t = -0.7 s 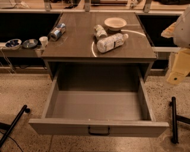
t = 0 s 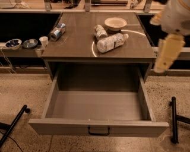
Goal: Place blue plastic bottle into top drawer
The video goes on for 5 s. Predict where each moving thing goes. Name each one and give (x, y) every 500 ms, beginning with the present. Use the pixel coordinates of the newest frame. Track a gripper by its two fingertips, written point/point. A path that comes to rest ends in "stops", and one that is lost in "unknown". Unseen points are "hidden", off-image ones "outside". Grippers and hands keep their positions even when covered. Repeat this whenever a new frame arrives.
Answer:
clear plastic bottle with blue label: (112, 43) (112, 43) (112, 43) (112, 43) (112, 43) (112, 43) (114, 45) (116, 46) (120, 41) (129, 33) (129, 40)
robot gripper with yellow fingers: (158, 72)/(151, 22) (145, 59)/(137, 17) (131, 47)/(124, 11) (122, 41)/(115, 11) (122, 48)/(111, 22) (122, 55)/(107, 33) (122, 56)/(108, 38) (119, 54)/(110, 41) (121, 49)/(115, 37) (128, 44)/(124, 29) (126, 51)/(124, 35)

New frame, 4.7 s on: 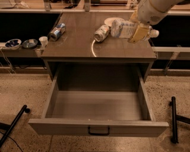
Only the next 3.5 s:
clear plastic bottle with blue label: (133, 30) (127, 44) (120, 58) (114, 74) (111, 88) (112, 95) (112, 98) (110, 100)
robot gripper with yellow fingers: (131, 42)/(128, 25) (124, 55)/(122, 40) (117, 68)/(116, 55) (110, 83)/(110, 71) (108, 96)/(108, 85) (109, 103)/(109, 92) (110, 107)/(110, 93) (111, 110)/(110, 91)

